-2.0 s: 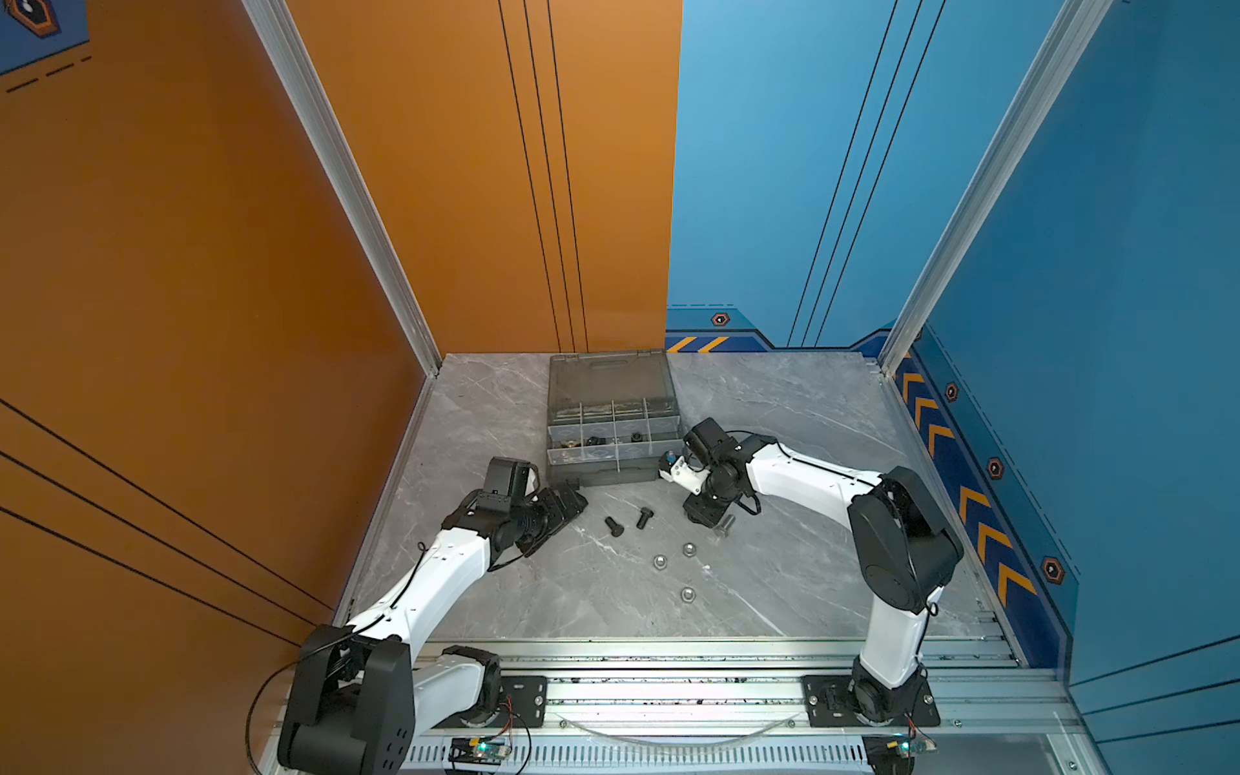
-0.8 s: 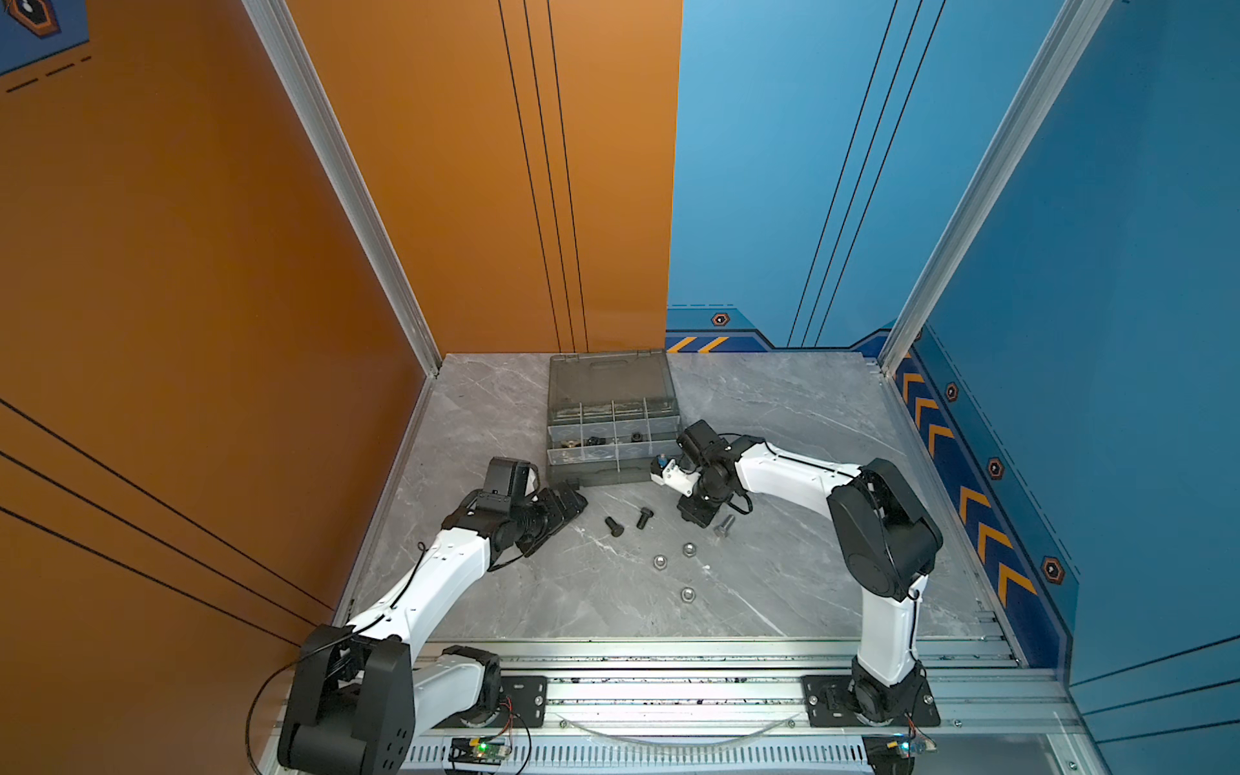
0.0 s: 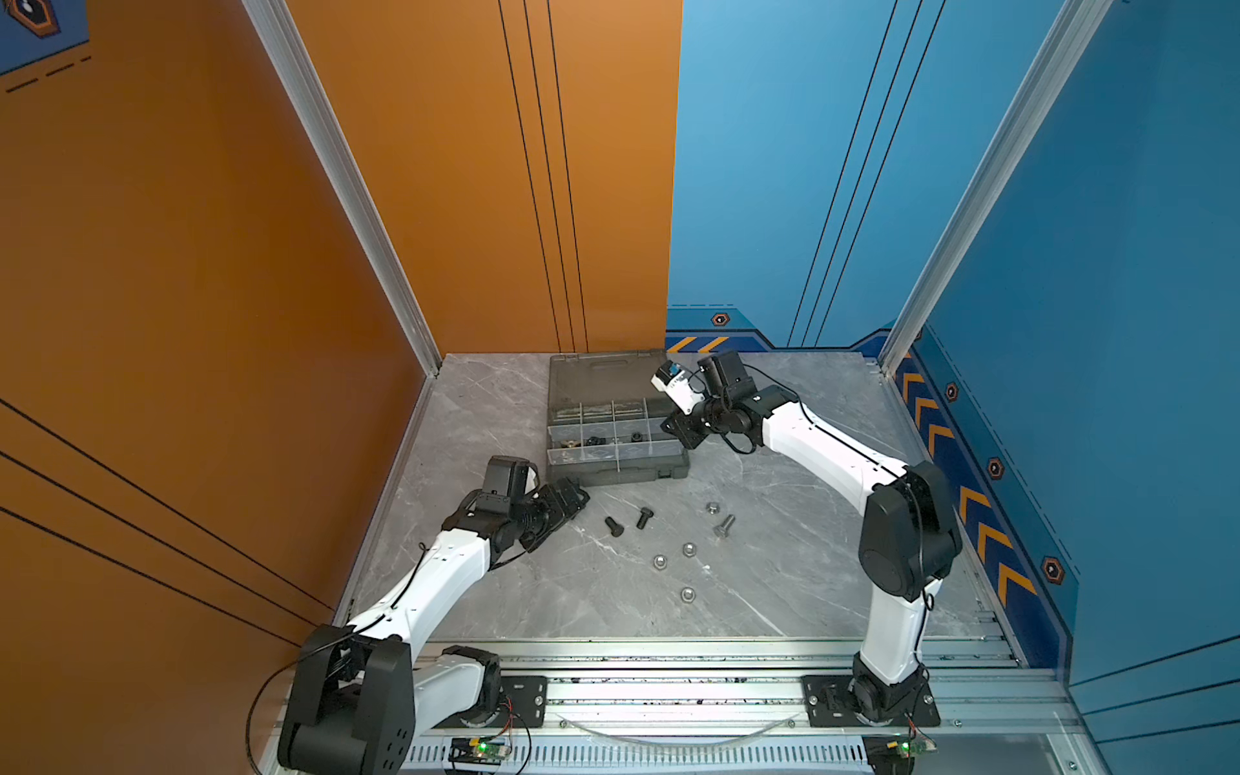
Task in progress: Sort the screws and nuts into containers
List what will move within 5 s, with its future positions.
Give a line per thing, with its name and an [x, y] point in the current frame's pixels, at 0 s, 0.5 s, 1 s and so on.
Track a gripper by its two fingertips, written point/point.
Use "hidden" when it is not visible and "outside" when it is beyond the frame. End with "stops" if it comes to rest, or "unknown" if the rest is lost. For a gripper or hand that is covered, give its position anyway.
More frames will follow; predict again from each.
robot's right gripper: [664, 427]/[667, 424] [661, 425]/[665, 423] [657, 430]/[669, 424] [679, 437]/[694, 427] [709, 496]/[725, 485] [710, 513]/[724, 501] [709, 520]/[722, 509] [707, 514]/[716, 506] [706, 510]/[709, 507] [679, 432]/[682, 429] [665, 424]/[668, 423]

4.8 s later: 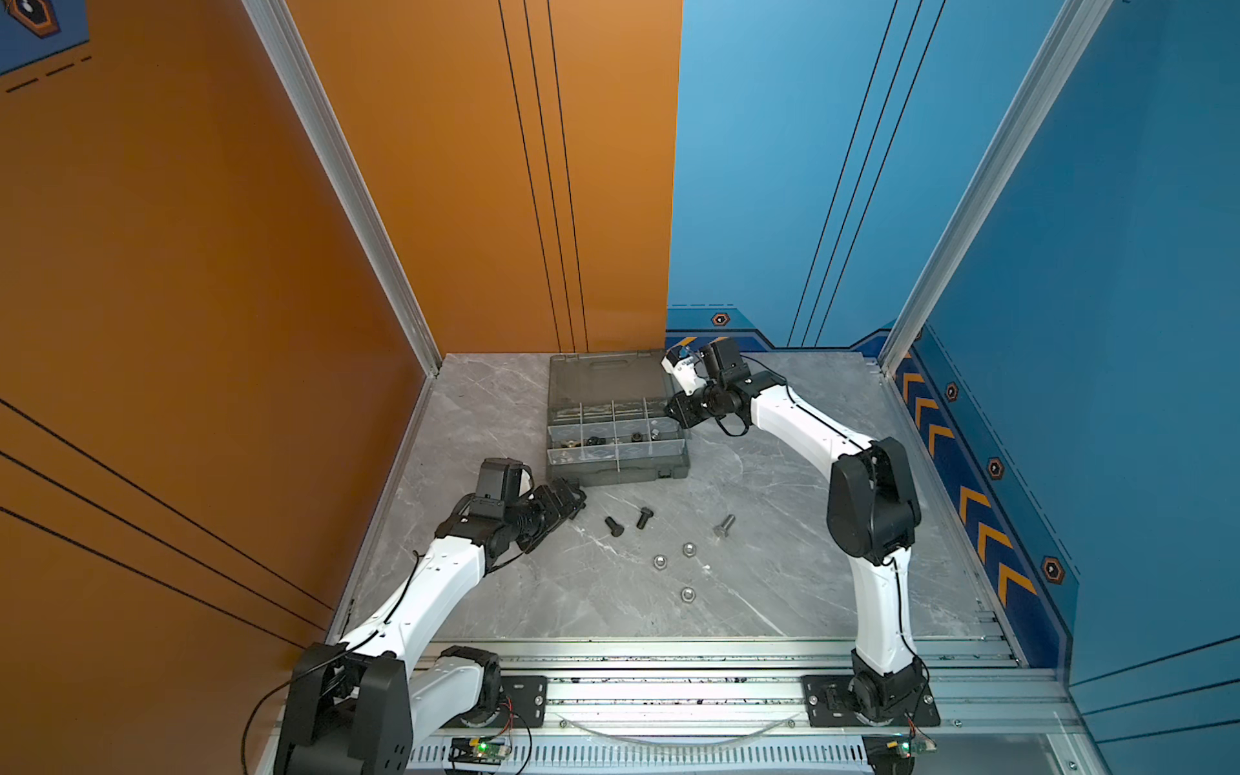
robot's right gripper: [666, 411]/[670, 410] [662, 427]/[671, 424] [668, 433]/[680, 427] [682, 493]/[697, 482] [687, 533]/[707, 524] [682, 553]/[703, 541] [686, 559]/[704, 543] [685, 562]/[701, 546] [684, 560]/[698, 547] [687, 552]/[695, 546] [680, 468]/[688, 463]

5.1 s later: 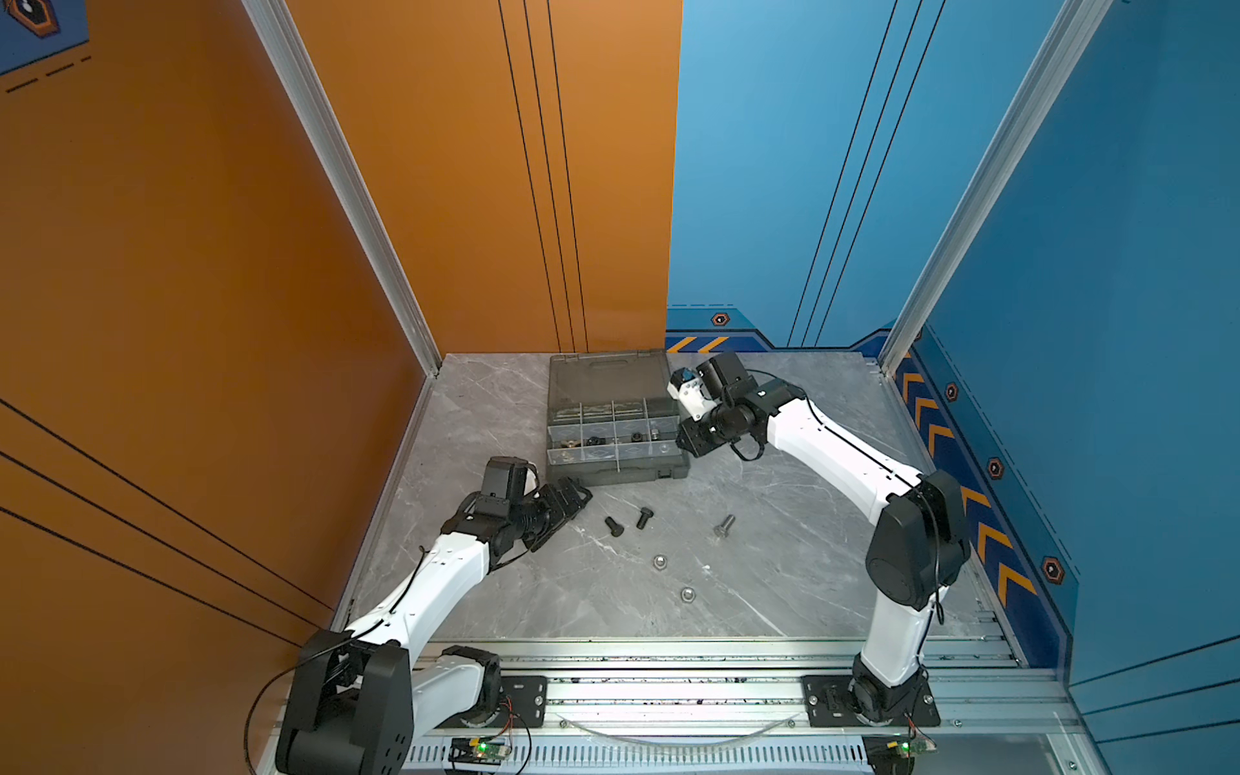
robot's right gripper: [679, 444]/[687, 440] [665, 426]/[672, 423] [666, 424]/[674, 422] [661, 425]/[677, 421] [671, 421]/[688, 412] [667, 527]/[682, 509] [652, 566]/[666, 546] [657, 577]/[669, 556] [655, 577]/[667, 558] [656, 569]/[662, 561] [658, 544]/[663, 537]

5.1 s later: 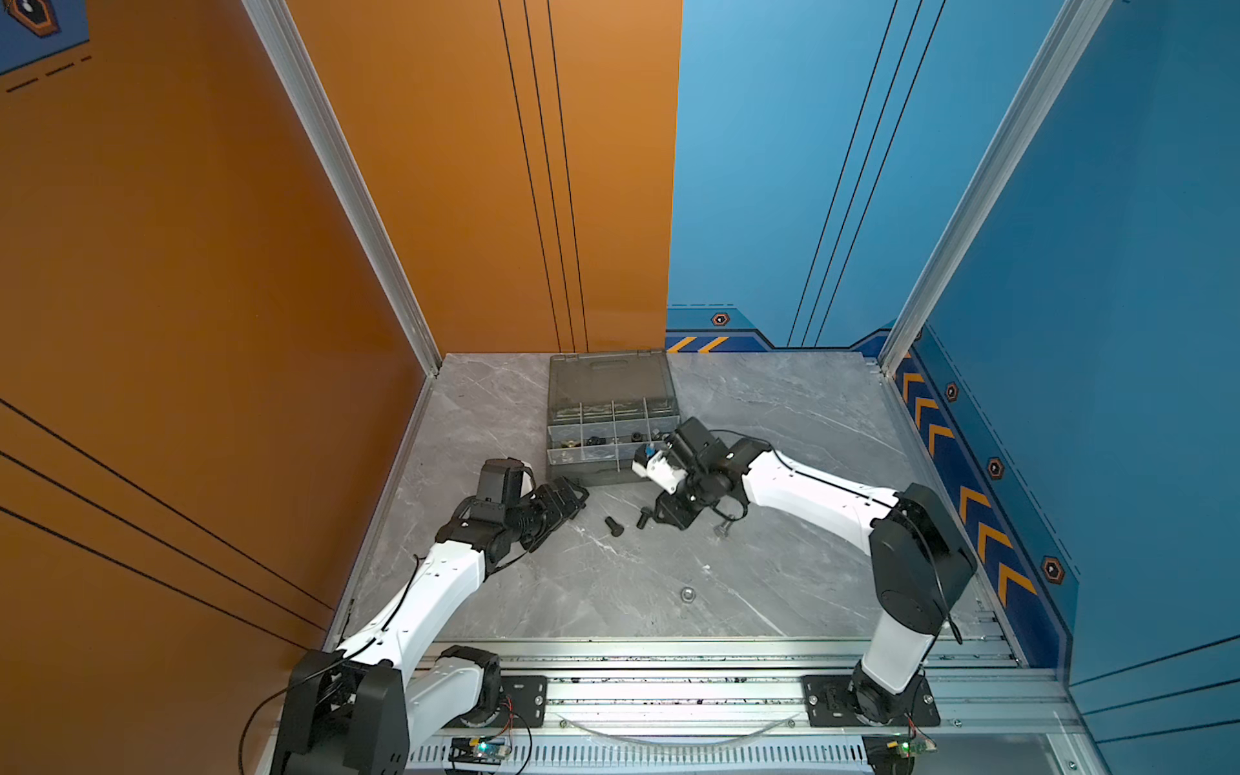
robot's right gripper: [657, 518]/[663, 511] [658, 423]/[665, 419] [661, 431]/[669, 428] [667, 433]/[683, 426] [688, 491]/[705, 479] [683, 572]/[700, 555] [686, 607]/[696, 583] [685, 606]/[692, 581] [686, 608]/[692, 587] [688, 597]/[691, 587] [677, 490]/[683, 482]

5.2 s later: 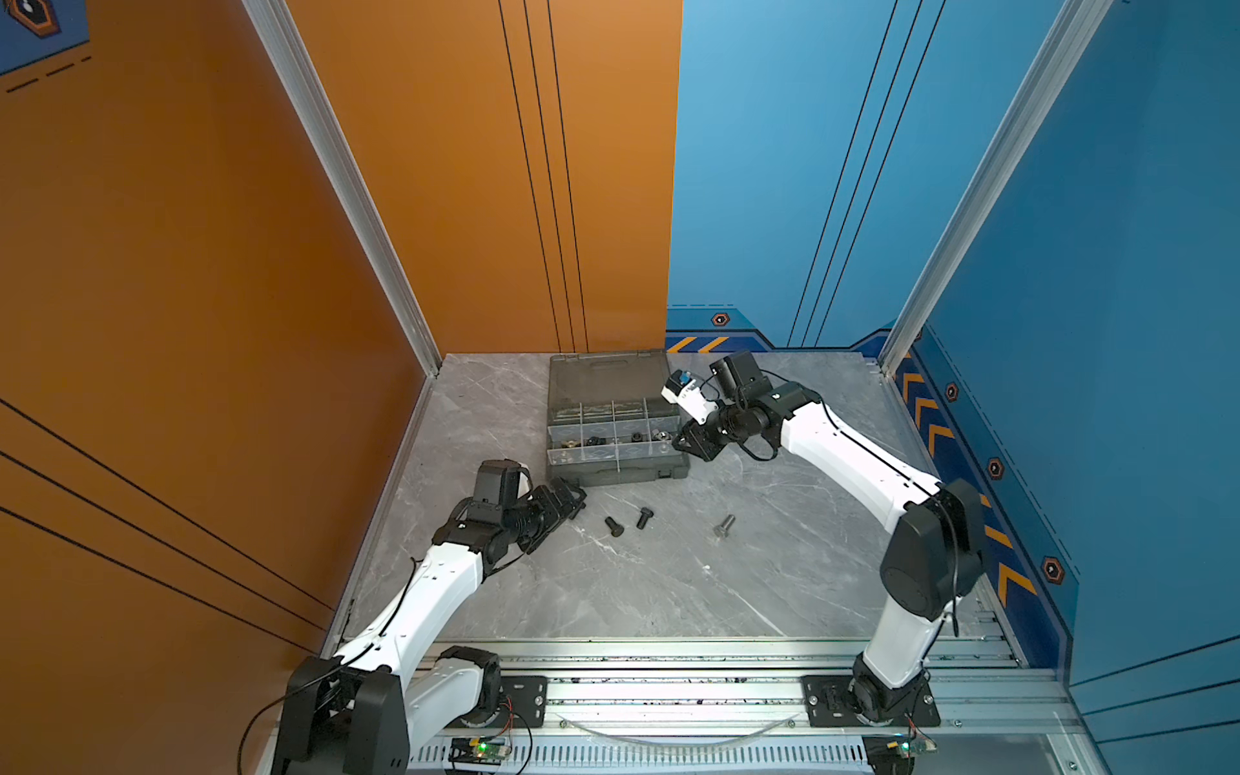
robot's left gripper: [554, 524]/[584, 494] [553, 523]/[584, 494] [549, 529]/[581, 499] [544, 528]/[580, 500] [549, 520]/[591, 499] [558, 511]/[600, 501] [556, 514]/[592, 508] [562, 519]/[591, 517] [571, 515]/[590, 514] [579, 515]/[586, 515] [584, 504]/[590, 504]

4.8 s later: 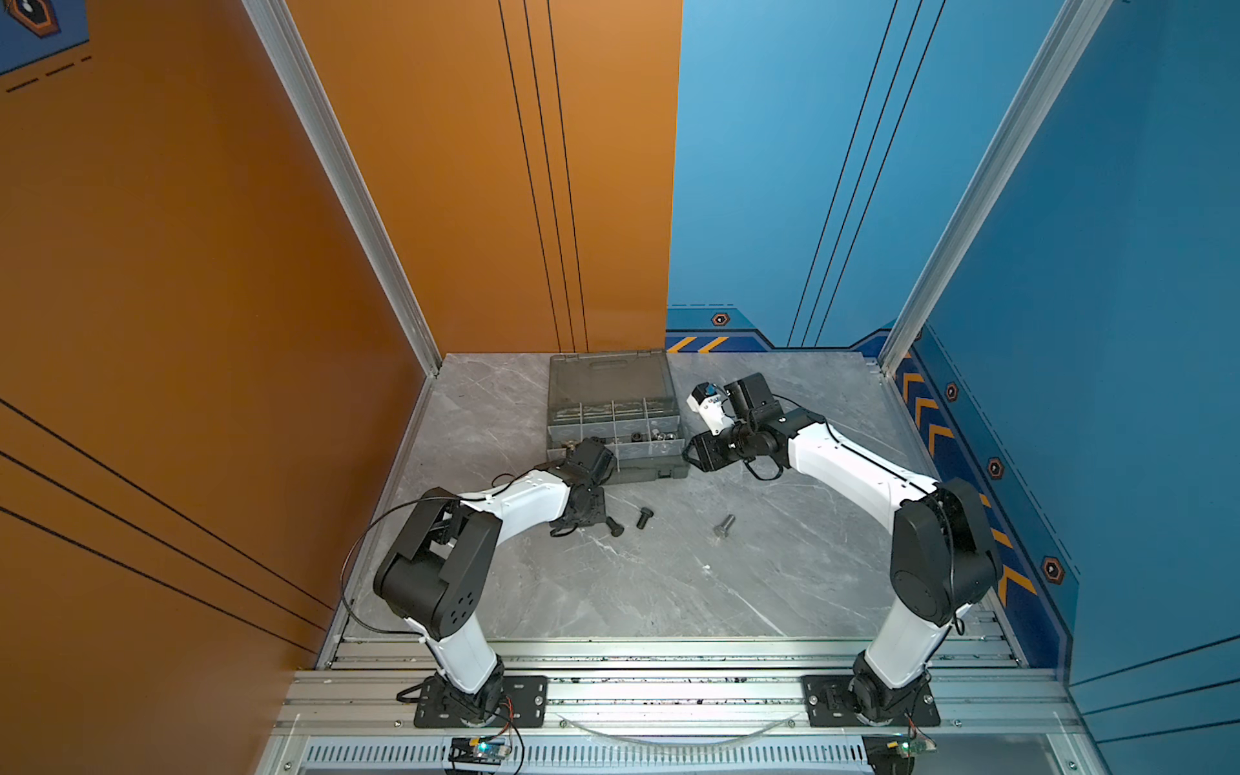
robot's left gripper: [580, 515]/[587, 514] [582, 459]/[588, 458] [582, 466]/[588, 464] [581, 461]/[587, 460] [574, 457]/[595, 452] [567, 464]/[612, 453] [544, 521]/[586, 500] [537, 530]/[576, 504] stops
robot's right gripper: [684, 456]/[700, 450] [689, 452]/[705, 446] [691, 460]/[707, 453] [691, 462]/[708, 455] [691, 468]/[707, 461] [676, 491]/[691, 479] [647, 513]/[662, 497] [613, 533]/[629, 517] [608, 537]/[624, 522] [614, 531]/[621, 524] [612, 520]/[619, 513]

